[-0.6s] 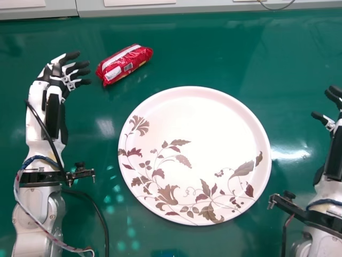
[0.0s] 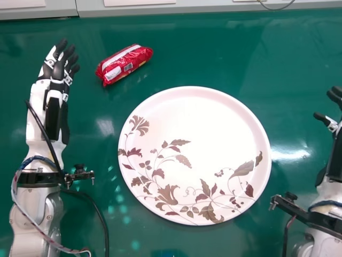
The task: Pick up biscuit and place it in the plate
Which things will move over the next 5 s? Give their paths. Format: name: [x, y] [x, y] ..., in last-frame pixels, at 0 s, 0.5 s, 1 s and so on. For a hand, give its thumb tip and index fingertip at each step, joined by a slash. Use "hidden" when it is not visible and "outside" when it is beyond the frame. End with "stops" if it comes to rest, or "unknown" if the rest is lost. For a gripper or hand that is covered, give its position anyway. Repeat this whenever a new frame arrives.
red biscuit packet: [124, 64] [124, 64] [124, 64] [124, 64] [124, 64] [124, 64] [124, 64] [124, 64] [125, 64] [126, 63] [139, 58]
left robot hand: [79, 67]/[65, 41] [107, 65]/[88, 34] [127, 65]/[105, 31] [128, 68]/[109, 40] [129, 71]/[112, 49] [130, 73]/[113, 52] [131, 75]/[113, 52] [131, 74]/[114, 53] [130, 73]/[115, 54] [130, 72]/[116, 55] [144, 69]/[130, 48]
right robot hand: [314, 115]/[333, 88] [315, 114]/[334, 88] [317, 114]/[336, 88] [318, 114]/[338, 88] [320, 114]/[340, 87] [320, 115]/[340, 88] [320, 117]/[340, 90] [320, 118]/[340, 91] stops

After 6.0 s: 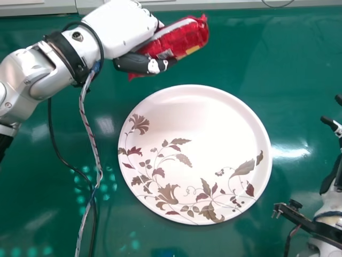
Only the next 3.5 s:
red biscuit packet: [168, 46] [186, 96] [190, 128] [195, 141] [204, 154] stops
left robot hand: [176, 61]/[159, 33] [188, 112]/[181, 82] [188, 143]/[186, 115] [190, 152]/[197, 118] [191, 157]/[216, 111] [190, 156]/[215, 109] [195, 131]/[219, 85] [165, 104]/[182, 63]

